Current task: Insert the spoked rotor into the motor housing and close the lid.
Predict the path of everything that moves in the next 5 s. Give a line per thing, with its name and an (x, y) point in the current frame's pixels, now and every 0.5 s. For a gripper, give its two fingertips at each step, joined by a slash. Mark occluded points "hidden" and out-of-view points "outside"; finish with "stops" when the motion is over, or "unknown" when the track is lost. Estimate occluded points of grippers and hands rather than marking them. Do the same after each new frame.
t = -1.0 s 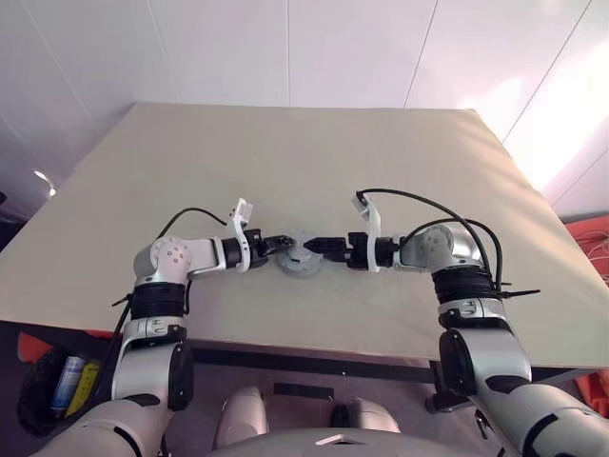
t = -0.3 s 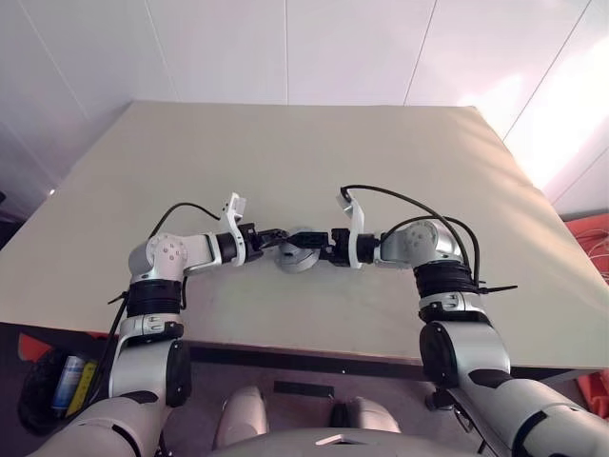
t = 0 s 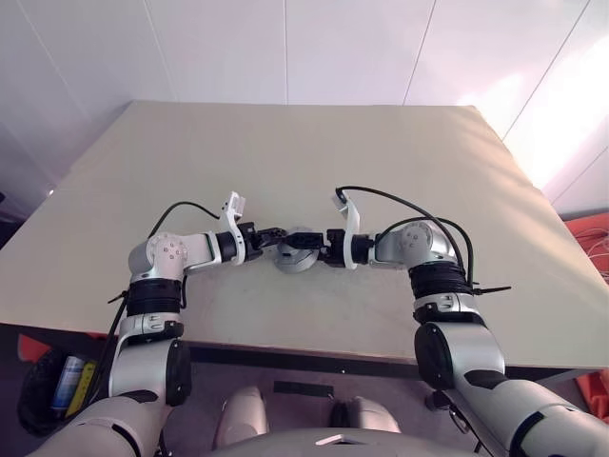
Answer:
grey round motor housing with lid: (297, 250) (293, 246) (290, 242) (289, 237) (288, 231) (298, 205) (291, 178) (273, 164) (274, 167) (275, 170) (266, 172)
left gripper: (286, 232)/(282, 239) (284, 226)/(280, 231) (284, 221)/(280, 227) (267, 197)/(263, 203) (248, 181)/(245, 189) (231, 178)/(228, 185) (225, 185)/(223, 192) (225, 192)/(223, 199) (220, 189)/(218, 196) (226, 178)/(226, 189) (234, 168)/(242, 195)
right gripper: (283, 240)/(295, 252) (287, 239)/(297, 250) (285, 234)/(295, 247) (283, 225)/(294, 240) (283, 216)/(293, 233) (298, 188)/(300, 207) (296, 159)/(294, 181) (279, 144)/(280, 170) (280, 146)/(281, 172) (279, 149)/(281, 175) (268, 151)/(274, 177)

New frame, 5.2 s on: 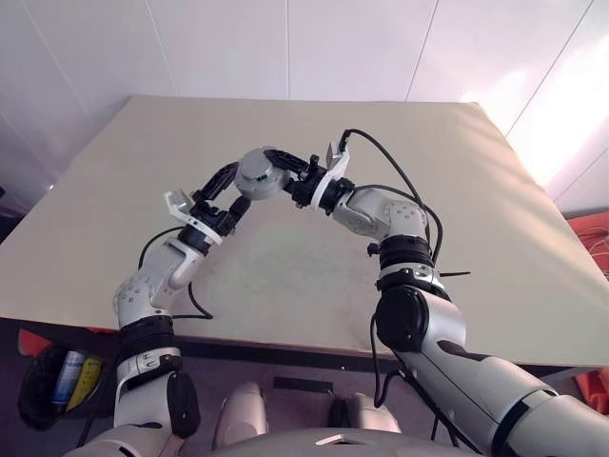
grey round motor housing with lid: (262, 173) (259, 175) (257, 176) (253, 177) (222, 180) (162, 191) (168, 219) (149, 231) (64, 278) (91, 258) (98, 252)
left gripper: (238, 163)/(249, 197) (246, 164)/(255, 195) (251, 166)/(254, 190) (248, 167)/(251, 191) (218, 170)/(221, 191) (159, 181)/(163, 199) (164, 207)/(166, 223) (142, 213)/(146, 231) (46, 266)/(59, 278) outside outside
right gripper: (264, 152)/(270, 178) (260, 153)/(268, 179) (259, 154)/(267, 180) (262, 150)/(270, 177) (277, 139)/(286, 165) (299, 143)/(307, 169) (300, 149)/(307, 176) (298, 163)/(307, 188) (300, 163)/(308, 188) (296, 164)/(305, 188) (312, 149)/(324, 163)

